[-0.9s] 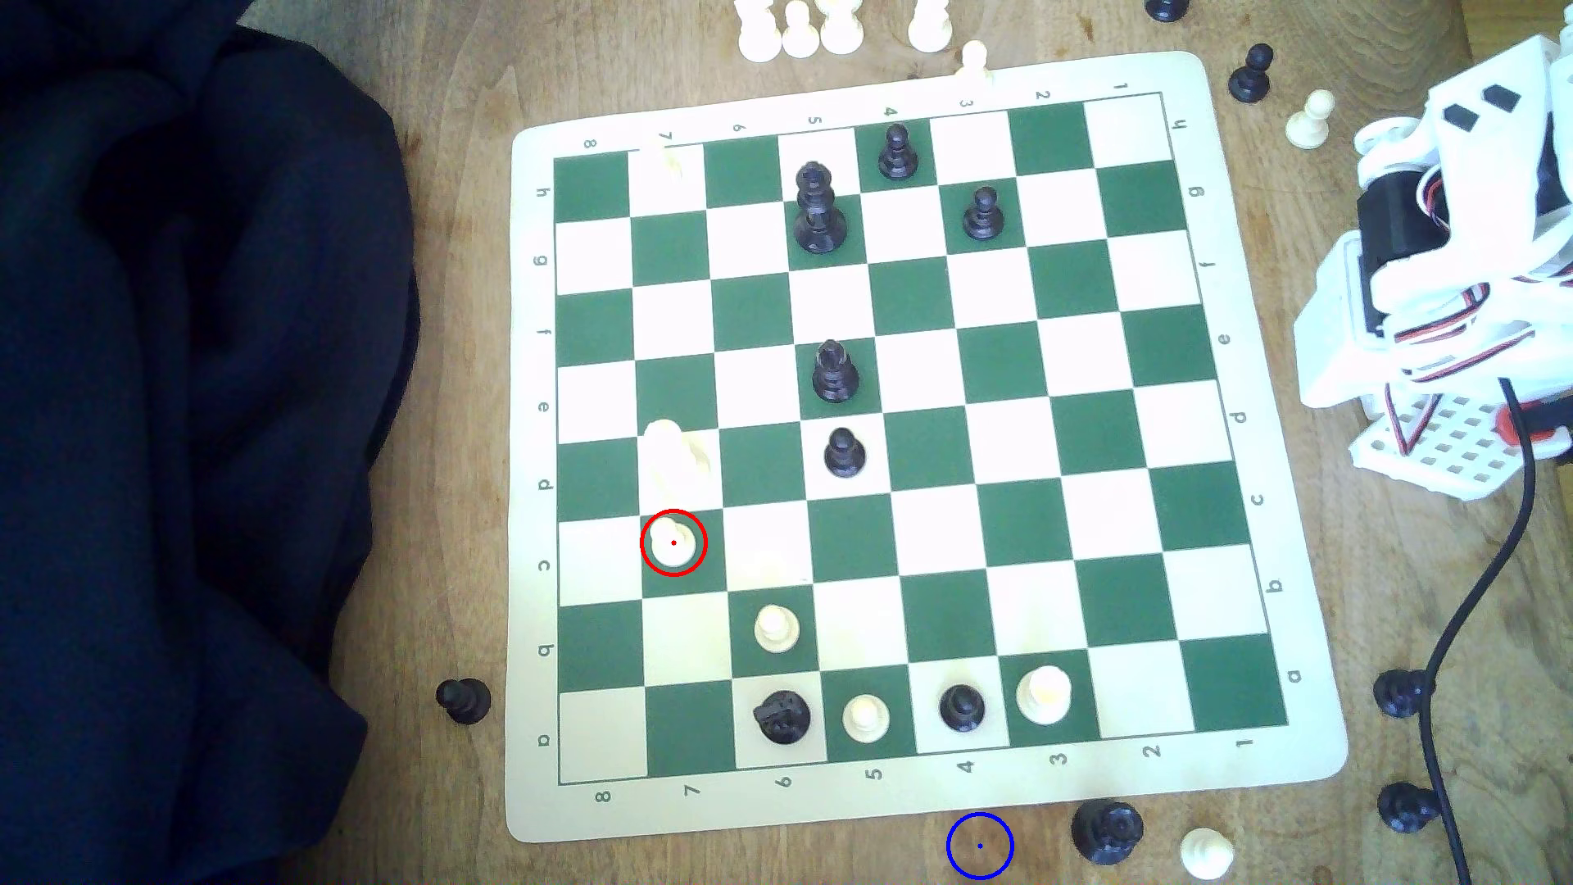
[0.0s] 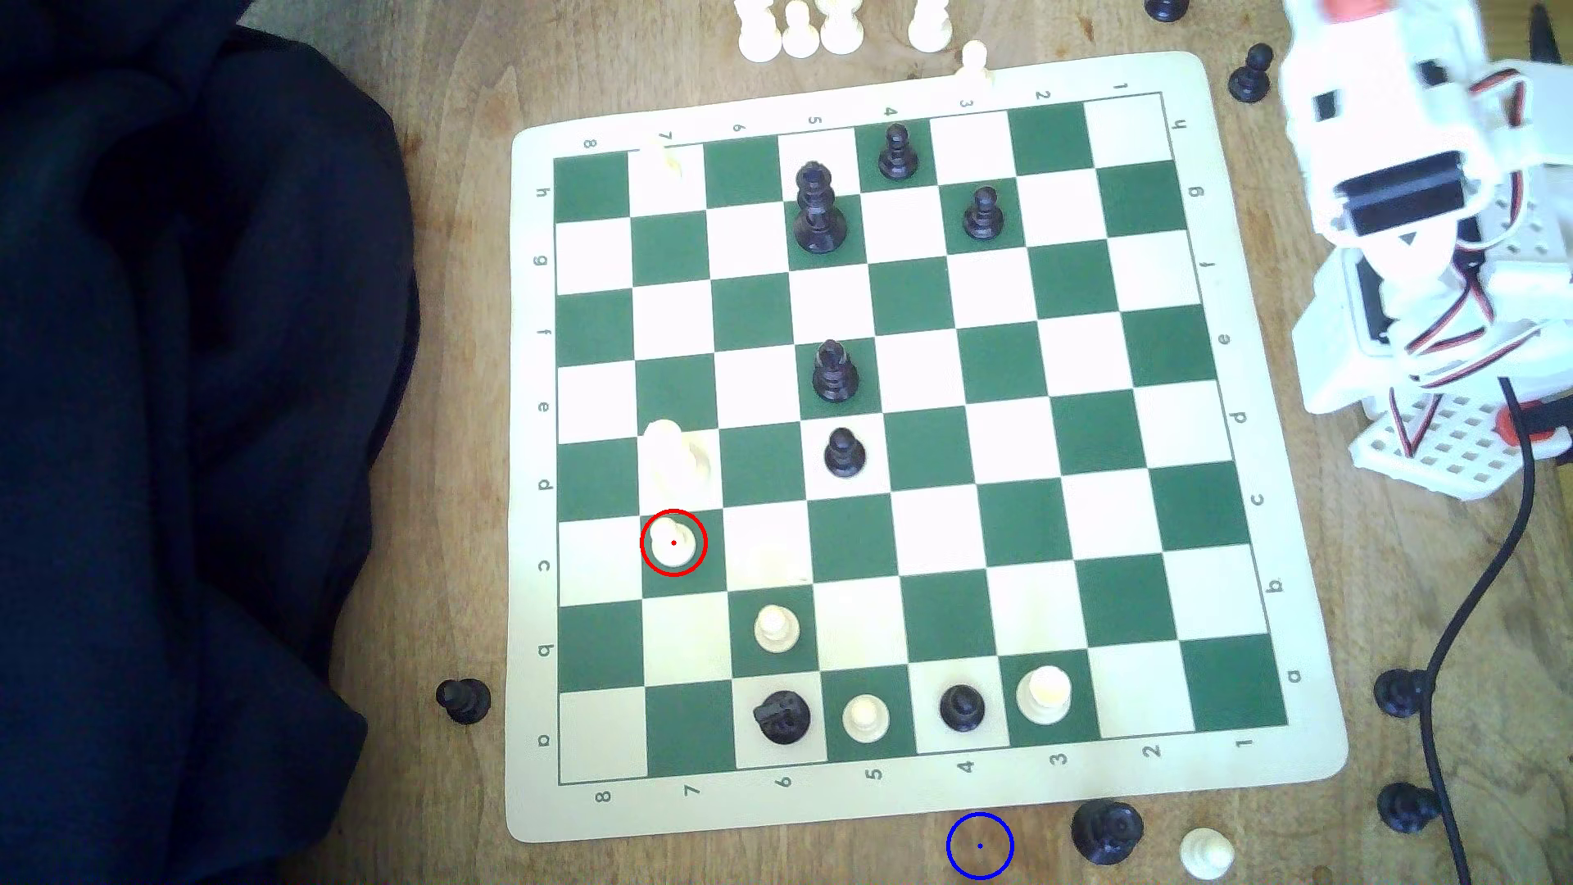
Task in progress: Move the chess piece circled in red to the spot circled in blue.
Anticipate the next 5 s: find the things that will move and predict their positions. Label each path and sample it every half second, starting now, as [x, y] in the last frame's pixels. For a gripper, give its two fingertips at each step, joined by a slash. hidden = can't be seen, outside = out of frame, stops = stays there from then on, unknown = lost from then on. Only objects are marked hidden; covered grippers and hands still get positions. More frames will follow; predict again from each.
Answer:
gripper: outside [949, 109]/[949, 116] [853, 331]/[864, 370] [749, 429]/[756, 467] [661, 474]/[667, 514] [666, 497]/[673, 538] [656, 515]/[662, 554] [639, 512]/[644, 546] [648, 513]/[652, 544] [654, 517]/[656, 531] [652, 541]/[655, 556]

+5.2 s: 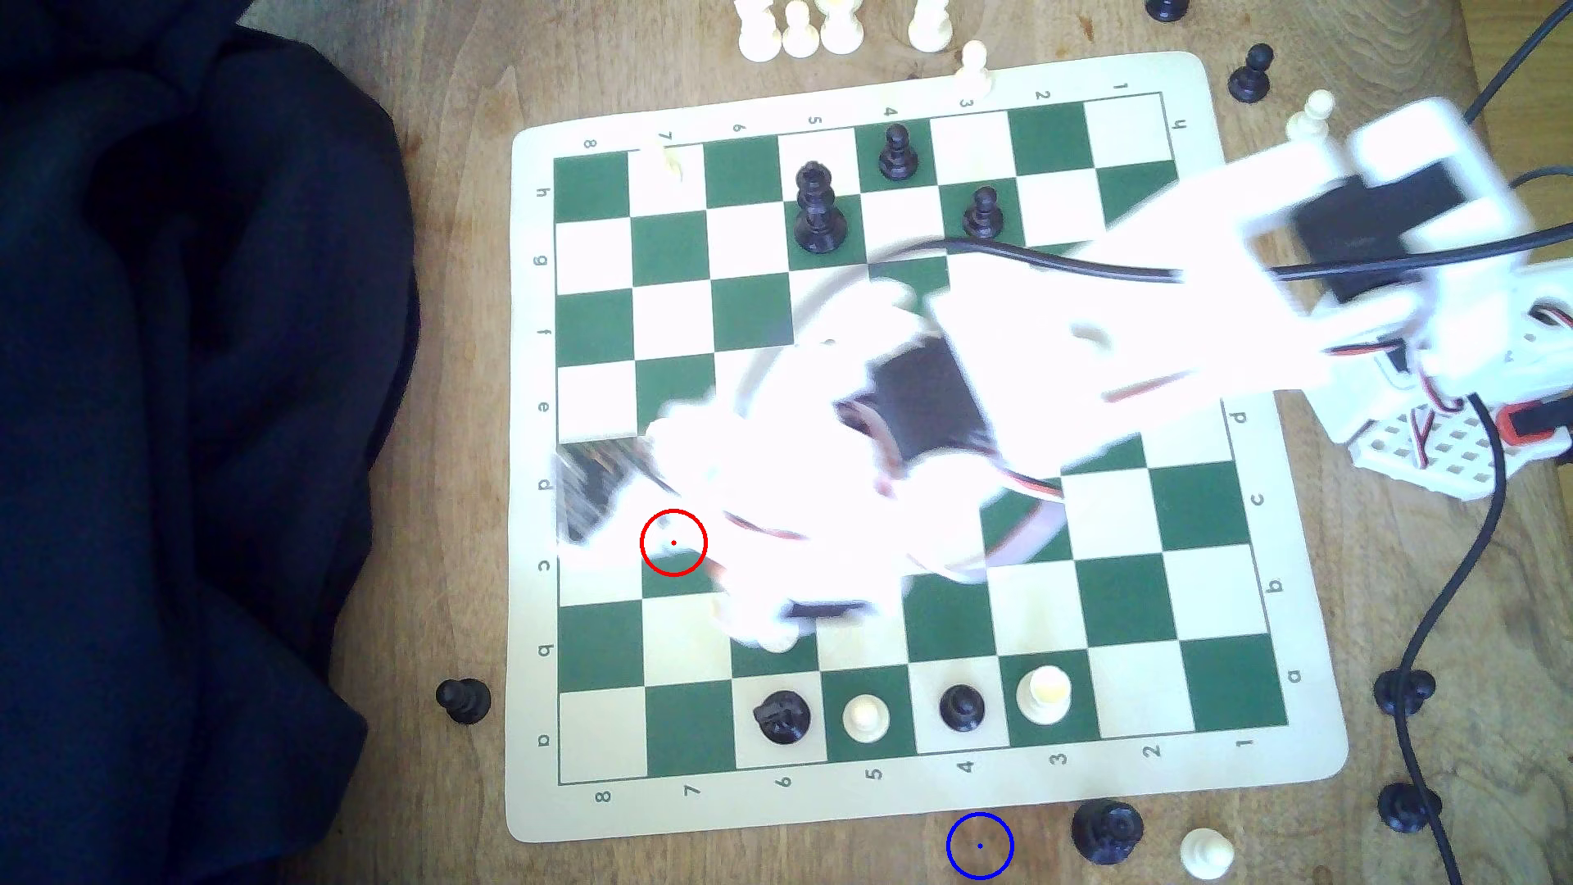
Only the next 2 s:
gripper: [706, 589]/[712, 605] [963, 792]/[976, 805] [965, 832]/[977, 843] [936, 834]/[948, 845] [944, 835]/[956, 846]

